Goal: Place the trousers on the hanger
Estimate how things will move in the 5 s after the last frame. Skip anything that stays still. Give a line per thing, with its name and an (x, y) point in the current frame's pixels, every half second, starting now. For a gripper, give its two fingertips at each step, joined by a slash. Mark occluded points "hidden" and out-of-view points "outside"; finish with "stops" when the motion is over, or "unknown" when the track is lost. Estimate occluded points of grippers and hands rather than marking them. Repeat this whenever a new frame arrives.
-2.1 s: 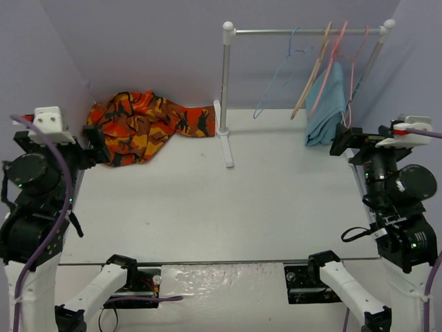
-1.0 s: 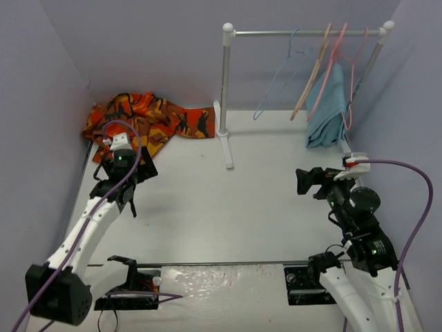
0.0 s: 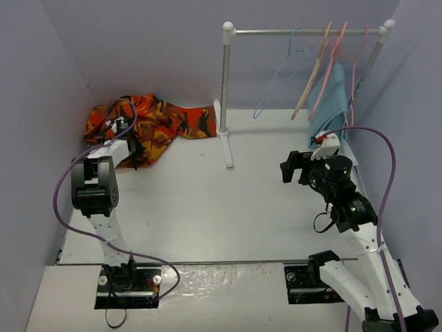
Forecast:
orange camouflage trousers: (142, 128) (154, 140) (145, 190) (141, 203) (140, 204) (140, 204) (139, 205) (144, 202) (175, 188) (195, 182) (204, 183)
robot's left gripper: (140, 154)/(140, 154) (134, 139)/(134, 139) (120, 187)/(120, 187) (114, 194)/(129, 189) (176, 161)/(192, 166) (189, 164)/(201, 169) (182, 162)/(182, 162) (153, 146)/(153, 146) (125, 130)/(125, 130) (86, 91)/(86, 91) (105, 156)/(105, 156)
robot's right gripper: (281, 163)/(306, 160) (247, 173)/(268, 167) (219, 187)/(239, 177) (201, 195)/(220, 185) (217, 194)/(237, 184) (217, 199)/(237, 190) (187, 216)/(204, 204) (181, 212)/(191, 204) (205, 190)/(205, 190) (271, 149)/(271, 149) (305, 176)/(305, 176)

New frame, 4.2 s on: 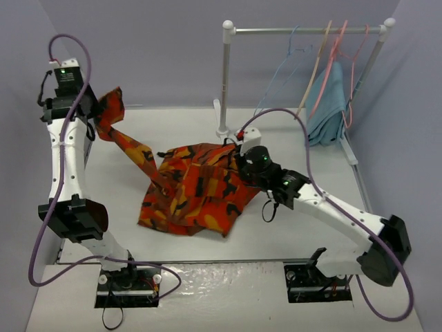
orange camouflage trousers: (190, 182) (199, 183) (208, 183) (217, 184) (217, 184) (217, 185) (213, 181) (211, 184) (211, 190) stops
robot's left gripper: (96, 112)/(96, 112) (89, 103)/(89, 103) (102, 185)/(103, 183) (115, 162)/(129, 149) (214, 174)/(231, 172) (221, 182)/(237, 180) (230, 182)/(230, 182) (187, 160)/(188, 160) (152, 201)/(170, 200) (195, 174)/(211, 176) (238, 174)/(252, 178)
robot's right gripper: (236, 162)/(236, 162) (292, 152)/(292, 152) (306, 181)/(315, 184) (272, 172)/(291, 174) (265, 172)/(291, 173) (269, 172)/(294, 174) (267, 173)/(293, 174) (269, 167)/(295, 168) (265, 176)/(289, 180) (263, 186)/(285, 194) (274, 183)/(292, 195)

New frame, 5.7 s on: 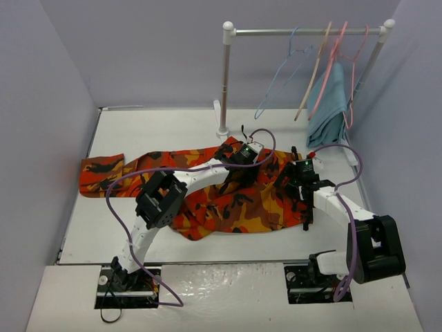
orange camouflage trousers: (211, 190) (211, 190) (211, 189) (208, 191) (207, 192) (233, 181) (236, 185) stops
robot's left gripper: (241, 178)/(250, 182) (241, 174)/(241, 174) (153, 169)/(153, 169) (98, 204)/(98, 204) (97, 200)/(97, 200) (97, 167)/(97, 167) (99, 190)/(99, 190) (102, 224)/(108, 216) (106, 193)/(121, 178) (130, 146)/(139, 142) (143, 144)/(144, 144)
robot's right gripper: (277, 184)/(296, 196) (277, 185)/(296, 196) (274, 177)/(294, 186) (269, 174)/(290, 181) (245, 187)/(265, 189) (292, 176)/(309, 189) (282, 175)/(301, 185) (278, 179)/(298, 188) (272, 183)/(293, 189) (269, 183)/(290, 187) (269, 179)/(290, 185)

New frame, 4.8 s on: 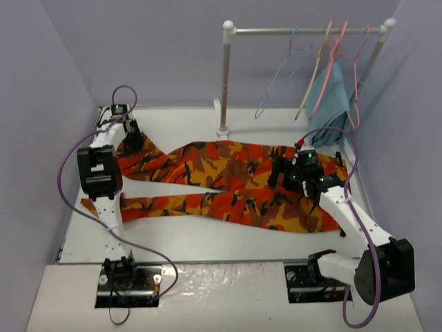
robot's left gripper: (143, 145)/(144, 144) (129, 137)/(130, 136) (113, 143)/(116, 139) (116, 169)/(130, 155) (104, 207)/(120, 192) (106, 220)/(120, 207) (116, 172)/(116, 172) (120, 202)/(122, 200) (100, 225)/(113, 206) (110, 193)/(125, 183) (118, 196)/(128, 191)
robot's right gripper: (269, 181)/(290, 186) (268, 177)/(290, 183) (271, 170)/(292, 178) (269, 173)/(290, 180) (264, 180)/(286, 183) (262, 185)/(284, 187) (263, 184)/(285, 186) (264, 184)/(286, 186) (262, 186)/(284, 187) stops

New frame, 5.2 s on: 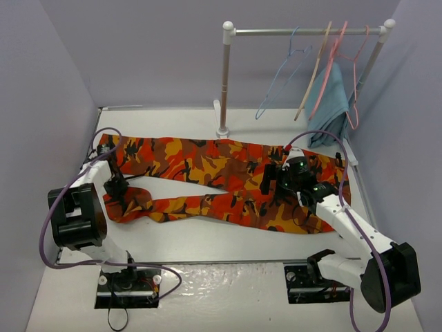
orange camouflage trousers: (230, 184) (229, 184) (227, 184) (227, 184) (227, 184) (227, 187) (225, 191) (223, 193) stops
robot's left gripper: (119, 196)/(122, 195) (105, 189)/(105, 189) (83, 200)/(85, 198) (118, 192)/(125, 186) (140, 200)/(146, 196) (142, 194)/(148, 189) (141, 191)/(146, 186) (125, 192)/(129, 186) (135, 189)/(140, 183) (154, 214)/(161, 210) (155, 217)/(162, 213)
robot's right gripper: (261, 186)/(283, 187) (261, 186)/(283, 187) (261, 187)/(283, 189) (241, 203)/(261, 198) (204, 217)/(218, 206) (210, 232)/(223, 222) (224, 250)/(240, 241) (229, 253)/(246, 246) (229, 205)/(250, 202) (241, 205)/(262, 202) (237, 193)/(259, 192)

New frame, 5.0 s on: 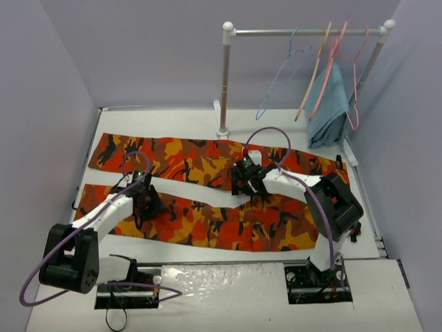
robot's left gripper: (155, 217)/(162, 213) (157, 210)/(164, 206) (159, 208)/(165, 205) (158, 209)/(165, 205) (159, 194)/(166, 190) (158, 166)/(165, 163) (147, 165)/(153, 161) (136, 174)/(141, 169) (121, 155)/(126, 150) (113, 155)/(118, 150) (114, 154)/(120, 148)
robot's right gripper: (238, 191)/(259, 190) (241, 186)/(263, 184) (250, 196)/(272, 195) (249, 184)/(270, 184) (268, 167)/(291, 172) (305, 179)/(324, 194) (310, 173)/(326, 187) (310, 167)/(326, 181) (308, 167)/(325, 181) (310, 167)/(326, 181) (311, 164)/(328, 178)

